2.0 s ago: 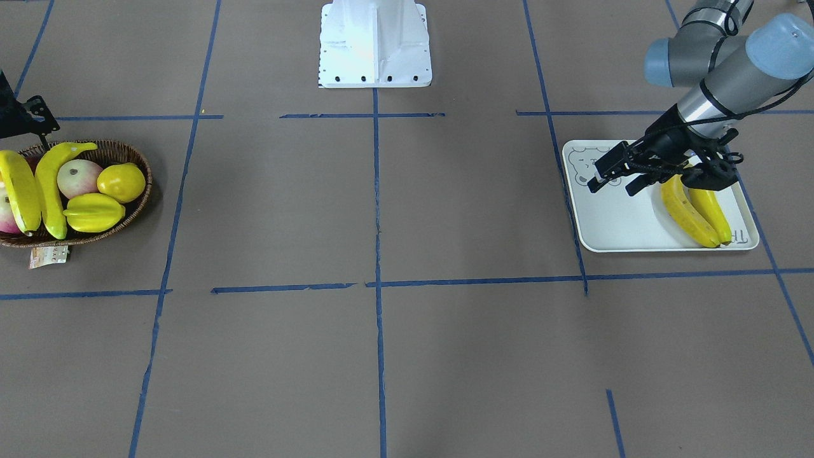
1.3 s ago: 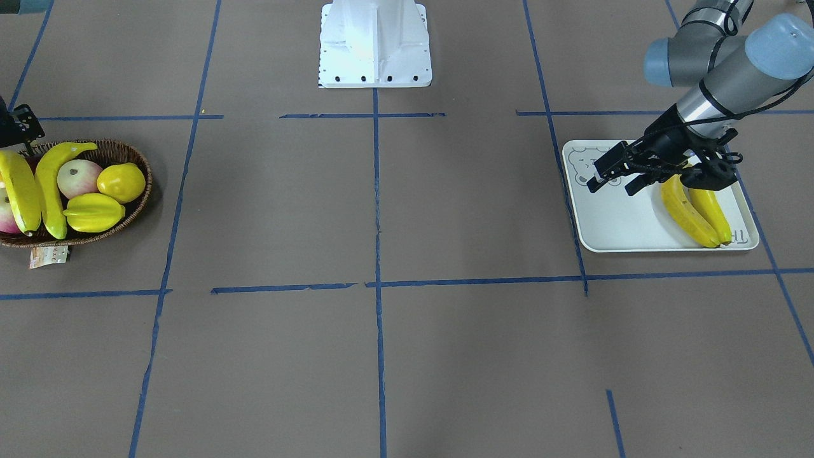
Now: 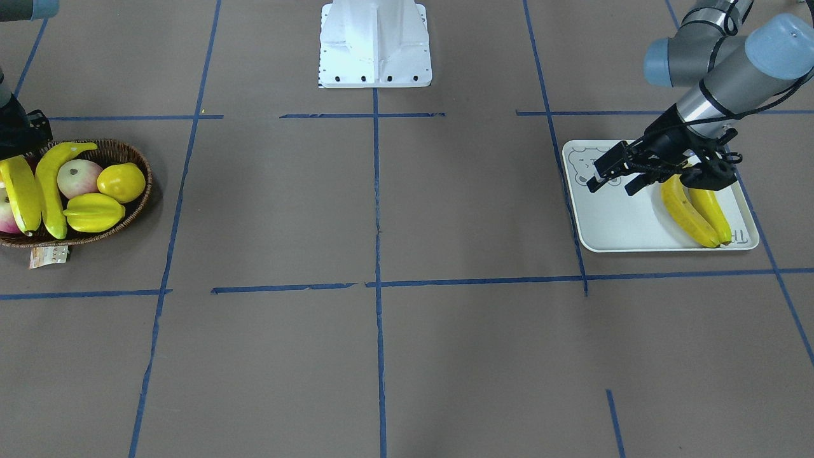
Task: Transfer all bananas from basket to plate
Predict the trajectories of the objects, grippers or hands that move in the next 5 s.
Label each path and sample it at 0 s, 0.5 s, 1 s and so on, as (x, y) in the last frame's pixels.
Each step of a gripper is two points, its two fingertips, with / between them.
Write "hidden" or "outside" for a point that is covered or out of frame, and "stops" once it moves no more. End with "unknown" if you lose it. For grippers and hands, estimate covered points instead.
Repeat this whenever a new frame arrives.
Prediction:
yellow banana with dark tip: (22, 191) (16, 192) (21, 193) (53, 198) (84, 203) (127, 205) (213, 197) (298, 190) (338, 184) (355, 181) (360, 179)
robot's left gripper: (625, 193)/(590, 189) (625, 193)/(590, 189) (625, 193)/(590, 189) (622, 193)/(587, 189) (582, 192)/(546, 187) (501, 185)/(463, 176) (461, 184)/(420, 171) (432, 202)/(388, 192) (414, 210)/(369, 200) (395, 210)/(350, 201) (389, 208)/(347, 199)
robot's right gripper: (37, 155)/outside (28, 159)/(0, 169) (13, 158)/outside (14, 145)/outside (63, 161)/(38, 171) (172, 172)/(149, 181) (271, 173)/(250, 181) (328, 161)/(308, 168) (356, 154)/(337, 161) (369, 150)/(350, 157) (371, 149)/(352, 156)

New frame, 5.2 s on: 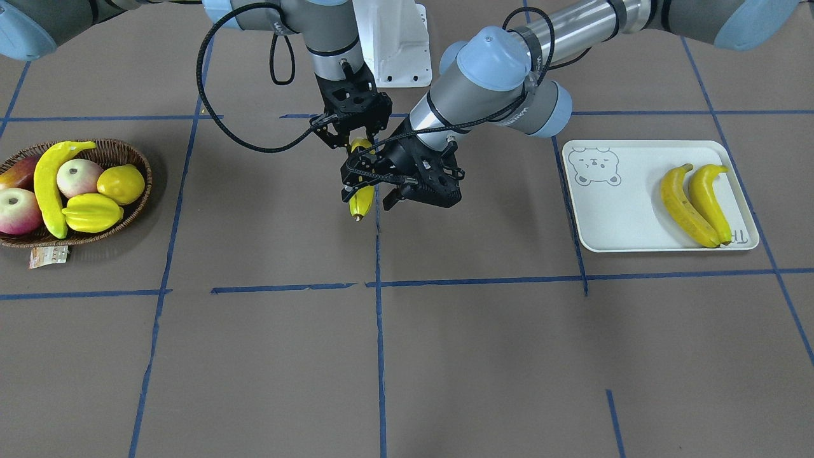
yellow banana with dark tip: (360, 179) (360, 179) (361, 179) (369, 179) (390, 178) (419, 175) (487, 171) (558, 167) (623, 164) (637, 172) (650, 181)
robot's left gripper: (384, 206)/(344, 198) (373, 204)/(346, 198) (367, 203)/(349, 199) (370, 202)/(353, 199) (399, 203)/(381, 202) (430, 200)/(412, 202) (483, 179)/(464, 181) (575, 169)/(555, 175) (645, 175)/(626, 183) (671, 182)/(655, 193) (680, 195)/(664, 206)
robot's right gripper: (371, 149)/(352, 156) (371, 149)/(352, 156) (371, 149)/(352, 157) (377, 142)/(338, 157) (363, 143)/(316, 160) (333, 157)/(285, 171) (311, 166)/(262, 178) stops

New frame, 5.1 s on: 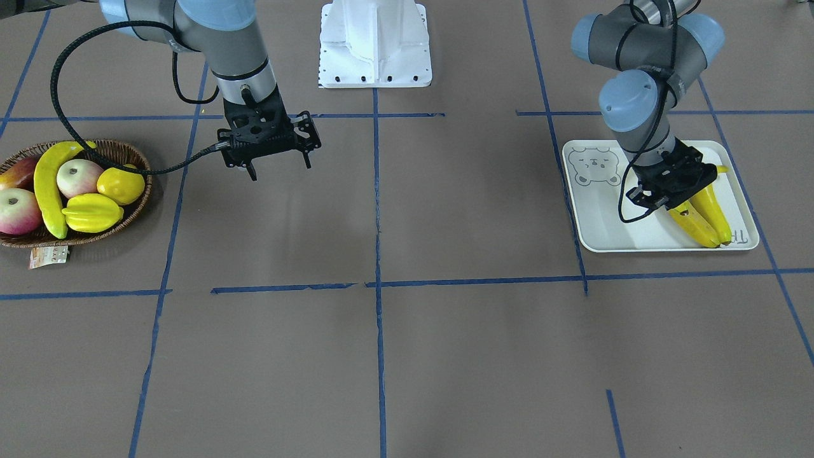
robot's left gripper: (683, 195)/(667, 206) (696, 191)/(679, 202) (703, 184)/(659, 207) (663, 187)/(617, 206) (588, 175)/(541, 186) (560, 164)/(513, 171) (555, 161)/(508, 168) stops
robot's right gripper: (306, 166)/(257, 177) (306, 165)/(257, 177) (306, 166)/(257, 177) (298, 172)/(248, 183) (250, 181)/(197, 191) (148, 155)/(91, 168) (89, 140)/(32, 150) (85, 148)/(31, 149) (101, 152)/(49, 148) (102, 152)/(50, 149) (96, 156)/(43, 151)

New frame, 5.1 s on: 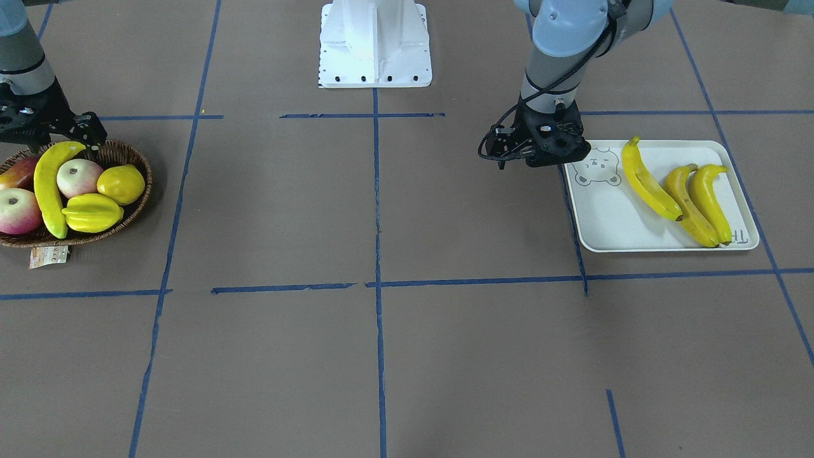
curved bright yellow banana: (51, 186) (51, 186) (51, 186) (51, 186) (51, 186) (49, 186) (47, 186) (44, 186) (42, 187) (55, 193) (82, 203)
robot's right gripper: (93, 156)/(40, 151) (91, 154)/(38, 148) (93, 152)/(41, 146) (92, 153)/(47, 148) (87, 154)/(45, 148) (78, 153)/(35, 146) (78, 149)/(37, 143) (68, 151)/(39, 146) (54, 153)/(29, 148) (21, 162)/outside (34, 177)/(8, 170)

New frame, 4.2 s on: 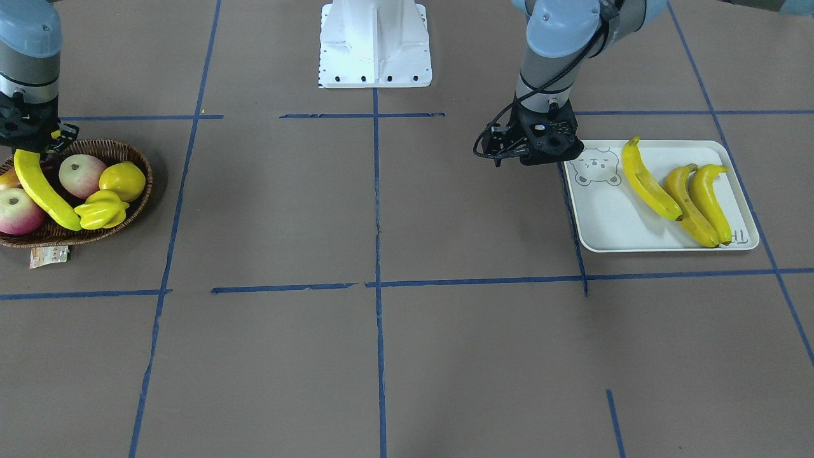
curved bright yellow banana: (41, 187) (68, 198) (95, 208) (144, 208) (221, 196) (297, 184) (314, 179) (325, 175) (336, 171) stops
robot's left gripper: (545, 157)/(499, 163) (544, 157)/(498, 163) (534, 155)/(487, 159) (495, 151)/(449, 156) (450, 160)/(408, 164) (408, 170)/(370, 180) (382, 191)/(348, 207) (374, 200)/(339, 218) (373, 196)/(338, 213) (362, 195)/(338, 206) (362, 195)/(340, 206)
robot's right gripper: (41, 156)/(18, 151) (17, 166)/outside (63, 184)/(38, 179) (168, 180)/(146, 177) (260, 166)/(239, 161) (302, 157)/(282, 152) (328, 150)/(309, 145) stops

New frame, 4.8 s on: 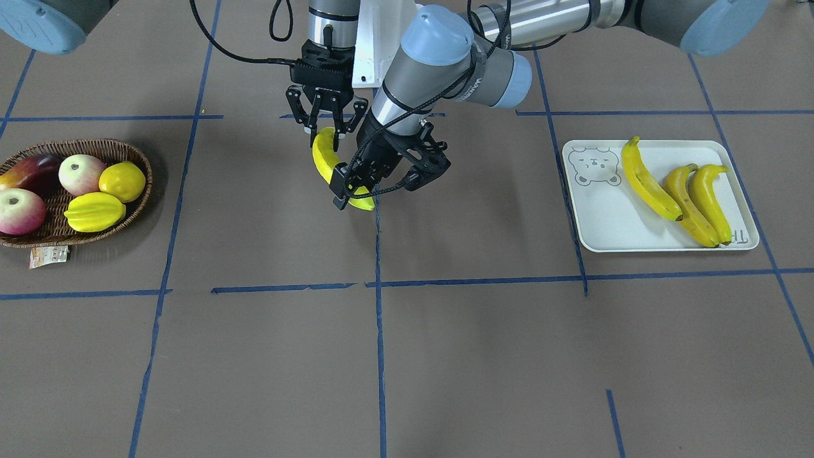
curved bright yellow banana: (336, 172) (343, 173) (351, 175) (363, 176) (382, 178) (427, 172) (495, 167) (553, 181) (607, 195) (618, 207) (618, 207)
robot's left gripper: (362, 194)/(338, 206) (360, 198)/(348, 204) (378, 197)/(365, 203) (401, 202)/(389, 209) (406, 203)/(394, 209) (449, 202)/(438, 209) (536, 184)/(525, 192) (615, 189)/(603, 198) (637, 219)/(627, 226) (665, 224)/(646, 234) (685, 201)/(644, 212)
robot's right gripper: (334, 150)/(314, 147) (334, 150)/(314, 147) (338, 150)/(297, 142) (341, 137)/(292, 130) (347, 129)/(297, 123) (324, 138)/(273, 132) (271, 154)/(216, 149) (254, 157)/(199, 153) (254, 158)/(199, 154) (254, 156)/(199, 152) (231, 162)/(174, 159)

